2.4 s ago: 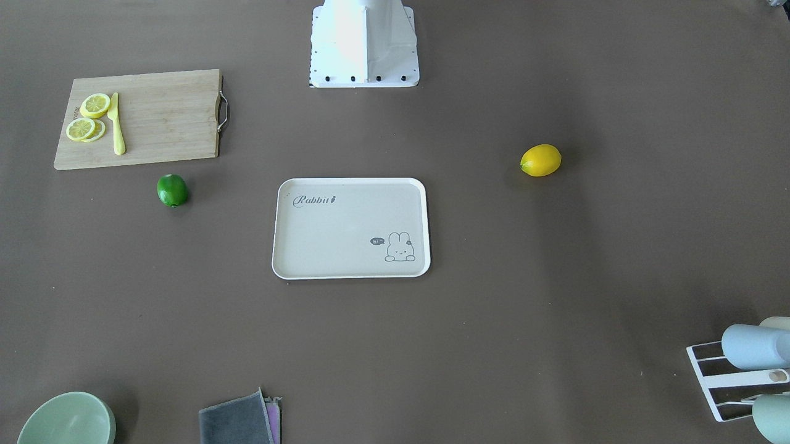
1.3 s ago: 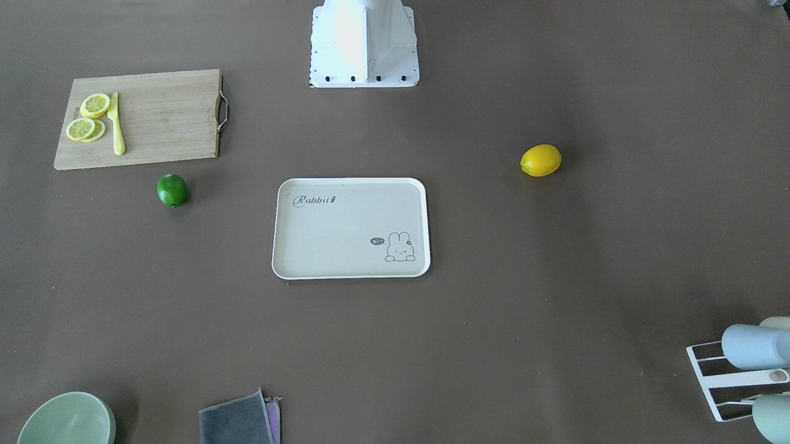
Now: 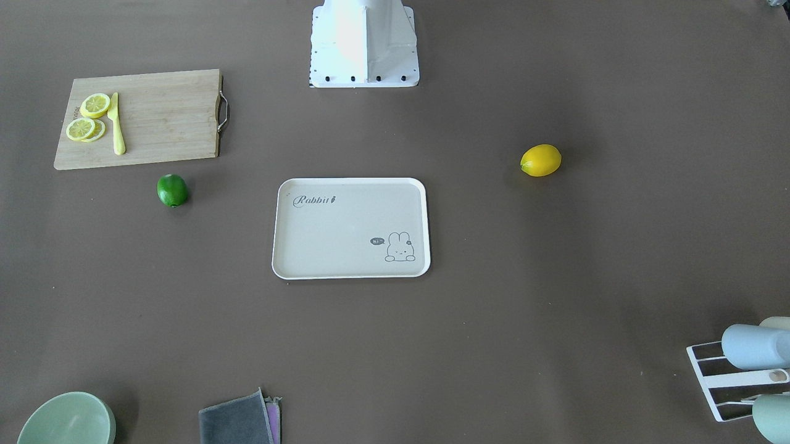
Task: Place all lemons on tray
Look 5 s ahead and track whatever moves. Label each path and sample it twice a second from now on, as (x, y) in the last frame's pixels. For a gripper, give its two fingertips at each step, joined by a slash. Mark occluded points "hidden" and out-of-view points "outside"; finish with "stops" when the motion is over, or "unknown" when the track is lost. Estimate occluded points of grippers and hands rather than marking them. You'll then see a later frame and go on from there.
yellow lemon: (541, 160) (541, 160) (541, 160) (541, 160) (541, 160) (541, 160) (541, 160) (541, 160) (541, 160) (536, 151) (531, 141)
robot's left gripper: outside outside/(773, 159) (747, 181)/(705, 151) (646, 176)/(613, 141) (594, 178)/(565, 144) (553, 174)/(528, 140) (546, 173)/(521, 141) (545, 175)/(520, 144) (552, 177)/(527, 146) (543, 171)/(523, 144) (535, 153)/(520, 129)
robot's right gripper: outside outside outside outside outside (16, 193)/outside (48, 197)/outside (84, 203)/(36, 221) (100, 202)/(53, 220) (114, 203)/(67, 220) (127, 204)/(80, 220)

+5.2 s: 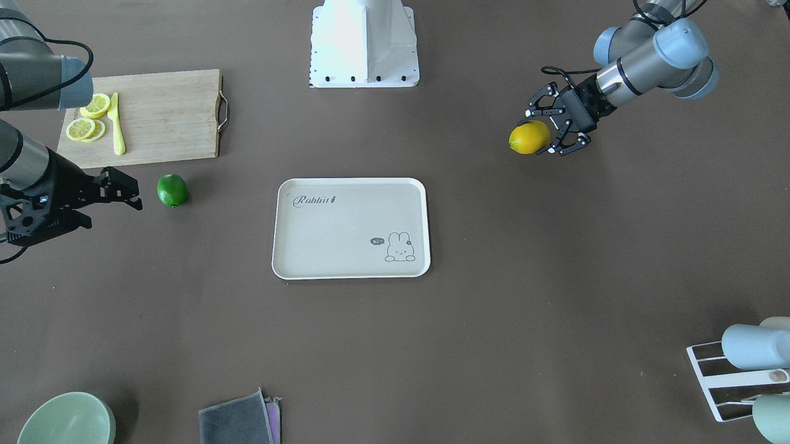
yellow lemon: (530, 138) (509, 147) (489, 156) (468, 165) (450, 171) (432, 178) (420, 185) (411, 192) (401, 199) (397, 204) (397, 208)
green lemon: (173, 190) (173, 190) (173, 190) (173, 190) (173, 190) (173, 190) (188, 191) (210, 193) (231, 194) (252, 202) (273, 213)
robot's left gripper: (532, 151)/(516, 126) (520, 165)/(501, 139) (493, 179)/(471, 153) (475, 177)/(450, 155) (464, 184)/(437, 163) (445, 192)/(418, 173) (430, 193)/(403, 175) (427, 206)/(399, 191) (412, 204)/(384, 193) (410, 215)/(379, 205) (425, 221)/(385, 206)
robot's right gripper: (140, 207)/(93, 223) (171, 209)/(125, 224) (188, 203)/(143, 214) (195, 189)/(151, 197) (198, 178)/(155, 185) (198, 181)/(158, 188) (187, 190)/(161, 194) (203, 197)/(177, 202) (243, 194)/(217, 199) (276, 188)/(250, 192) (302, 196)/(277, 200)

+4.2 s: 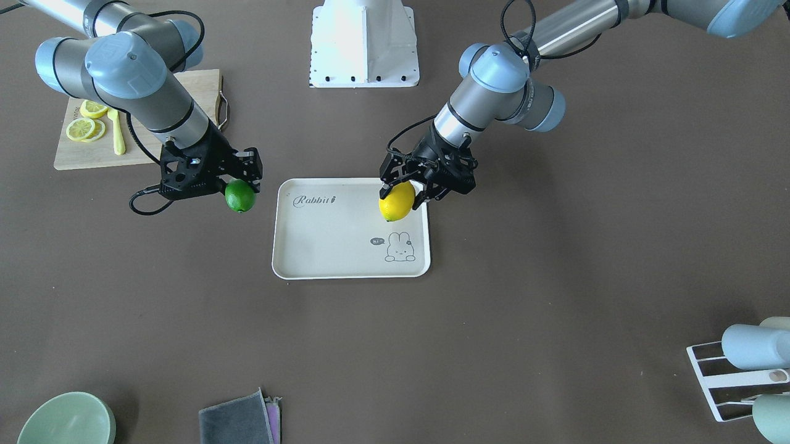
green lemon: (239, 195) (260, 206) (280, 217) (301, 227) stops
robot's left gripper: (408, 206)/(380, 196) (416, 219)/(378, 207) (437, 222)/(398, 205) (492, 219)/(449, 201) (532, 216)/(487, 192) (602, 213)/(555, 190) (646, 223)/(598, 205) (738, 215)/(685, 203) outside outside outside
robot's right gripper: (258, 191)/(232, 195) (286, 188)/(260, 192) (307, 206)/(282, 209) (317, 225)/(292, 228) (327, 212)/(284, 217) (235, 189)/(188, 199) (125, 204)/(74, 206) (29, 201)/outside outside outside outside

